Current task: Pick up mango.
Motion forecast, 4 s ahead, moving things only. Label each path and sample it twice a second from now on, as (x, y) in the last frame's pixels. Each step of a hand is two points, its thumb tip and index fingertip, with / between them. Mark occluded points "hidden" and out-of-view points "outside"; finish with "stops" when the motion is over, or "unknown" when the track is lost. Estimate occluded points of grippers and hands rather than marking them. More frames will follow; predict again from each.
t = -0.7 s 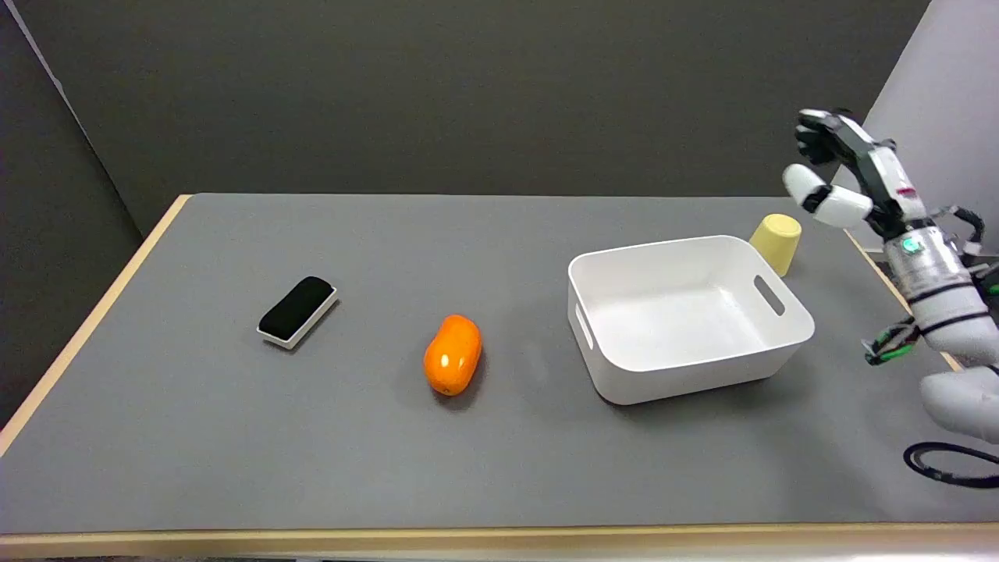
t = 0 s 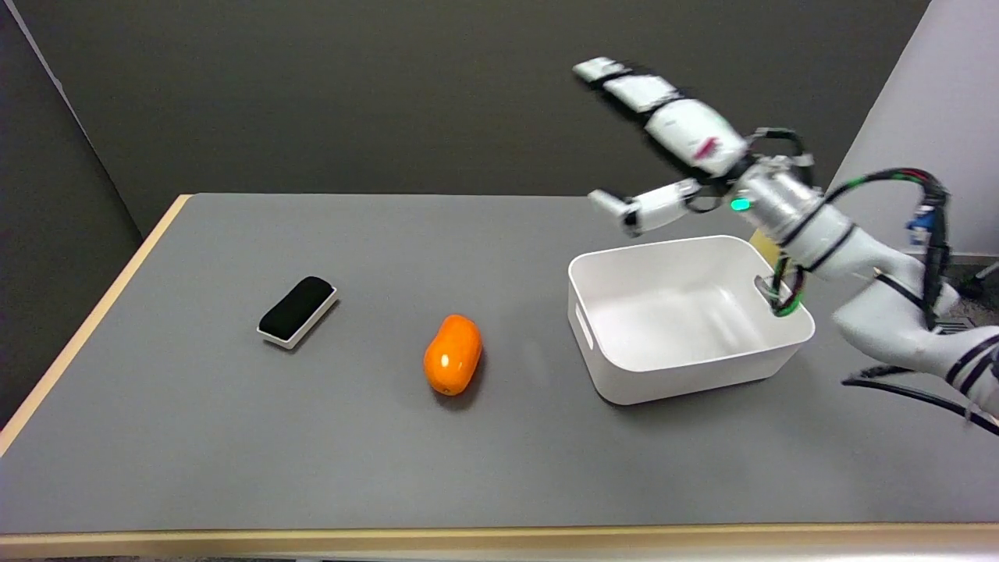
white five-fingered robot hand: (592, 195)/(576, 70) (498, 256)/(439, 144) (485, 307)/(411, 214) (493, 350)/(417, 271) (493, 376)/(415, 302) (480, 387)/(405, 312) (475, 393)/(409, 318) (471, 397)/(417, 322) (468, 401)/(423, 326)

